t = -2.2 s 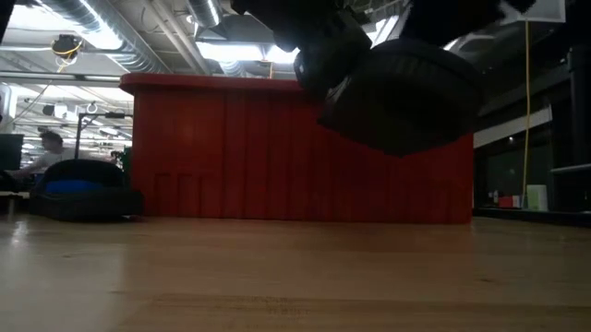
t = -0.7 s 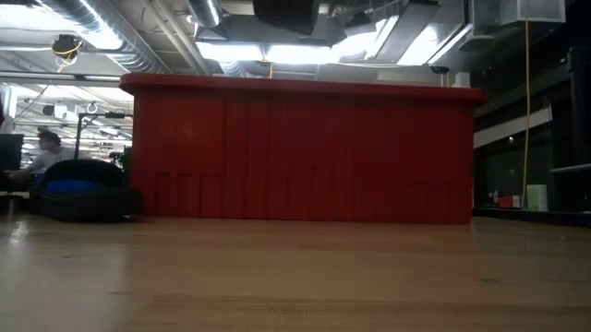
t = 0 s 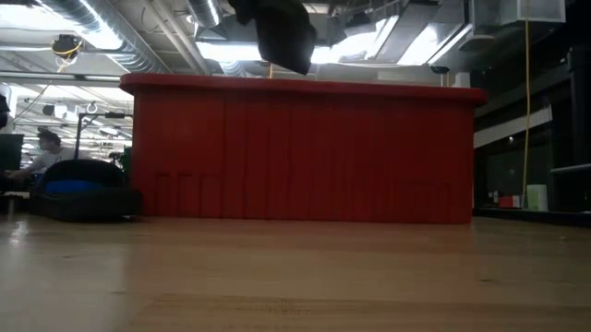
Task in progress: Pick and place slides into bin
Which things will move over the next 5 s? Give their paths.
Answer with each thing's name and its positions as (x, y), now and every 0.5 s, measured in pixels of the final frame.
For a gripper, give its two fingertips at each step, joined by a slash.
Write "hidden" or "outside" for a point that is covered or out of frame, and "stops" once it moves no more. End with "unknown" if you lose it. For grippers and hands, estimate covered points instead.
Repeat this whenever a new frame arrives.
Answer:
black slide sandal: (284, 33) (282, 64) hidden hidden hidden hidden hidden hidden hidden hidden hidden
robot's left gripper: (281, 19)/(281, 19) (277, 41)/(277, 41) (279, 98)/(279, 99) (280, 103)/(280, 103) (283, 106)/(283, 106) (290, 129)/(290, 129) (292, 138)/(292, 138) (292, 150)/(292, 150) (293, 151)/(293, 151) (295, 163)/(295, 163) (291, 167)/(293, 169)
robot's right gripper: outside outside (456, 19)/(456, 19) (453, 11)/(454, 11) (452, 10)/(452, 10) outside outside outside stops

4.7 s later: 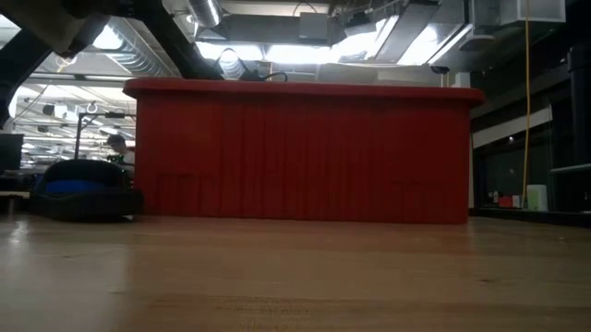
robot's left gripper: (294, 163)/(295, 163) (290, 171)/(292, 173) (290, 168)/(293, 172) (287, 161)/(290, 166) (286, 78)/(287, 81) outside outside (105, 23)/(105, 23) (64, 48)/(63, 48) (83, 51)/(76, 48) (95, 59)/(88, 57)

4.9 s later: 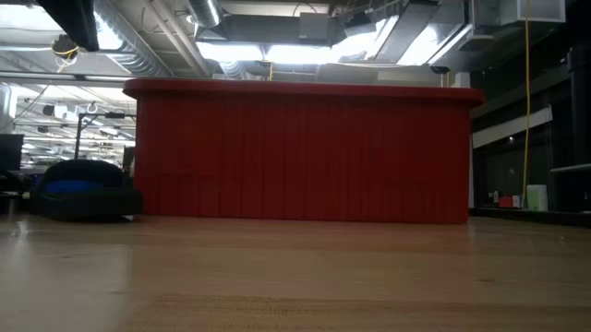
black slide sandal: (86, 193) (86, 193) (86, 193) (86, 193) (86, 193) (86, 193) (85, 193) (85, 193) (48, 193) (64, 138) (129, 63)
robot's left gripper: (96, 51)/(87, 47) (58, 120)/(57, 129) (66, 133)/(70, 145) (85, 142)/(89, 152) (79, 148)/(82, 160) (79, 159)/(82, 173) (78, 161)/(81, 176) (80, 167)/(80, 168) (37, 169)/(36, 170) (45, 102)/(44, 102) (103, 16)/(103, 15)

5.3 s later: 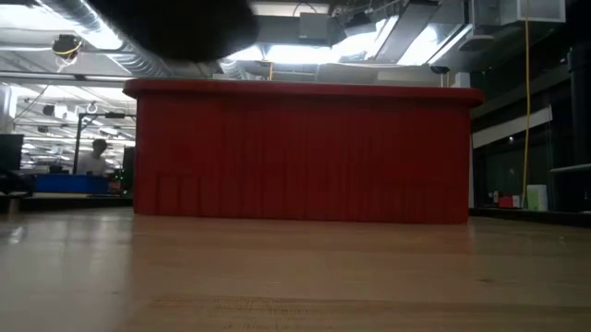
black slide sandal: (173, 17) hidden (242, 4) (229, 11) (236, 24) (239, 53) (240, 88) (239, 108) hidden hidden hidden
robot's left gripper: outside outside outside outside (231, 12)/(231, 13) (238, 32)/(238, 32) (239, 70)/(239, 70) (236, 86)/(236, 87) (241, 83)/(242, 83) (245, 105)/(245, 106) (248, 120)/(248, 120)
robot's right gripper: outside outside outside outside (390, 15)/(390, 15) (399, 35)/(399, 35) (403, 39)/(403, 39) stops

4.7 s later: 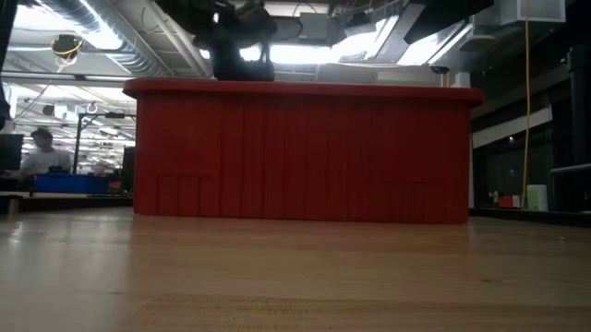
robot's left gripper: (242, 113)/(242, 114) (246, 121)/(246, 122) (247, 124)/(247, 124) (247, 126)/(247, 127) (248, 145)/(248, 145) (246, 147)/(246, 148) (246, 148)/(246, 148) (247, 149)/(247, 150) (246, 160)/(246, 161) (245, 165)/(245, 166) (247, 166)/(248, 168)

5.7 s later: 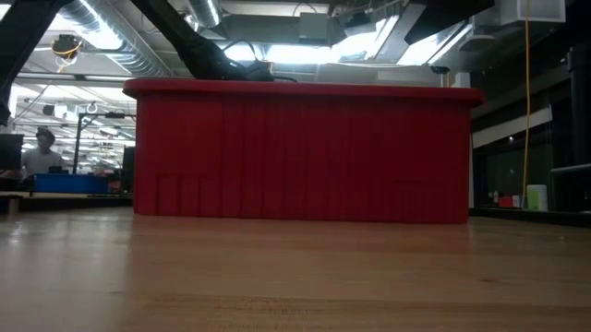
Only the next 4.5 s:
robot's left gripper: (252, 164)/(252, 172) (249, 164)/(248, 172) (240, 141)/(240, 148) (240, 84)/(242, 90) (221, 10)/(223, 11) (196, 16)/(196, 15) (170, 24)/(170, 24) (161, 36)/(161, 36) (163, 49)/(163, 49) (163, 50)/(163, 50)
robot's right gripper: (405, 41)/(405, 41) (405, 41)/(405, 41) (405, 41)/(405, 41) (404, 39)/(404, 39) (403, 39)/(403, 39) (403, 38)/(403, 38) (401, 36)/(401, 36) (390, 25)/(391, 25) (380, 17)/(380, 18) outside

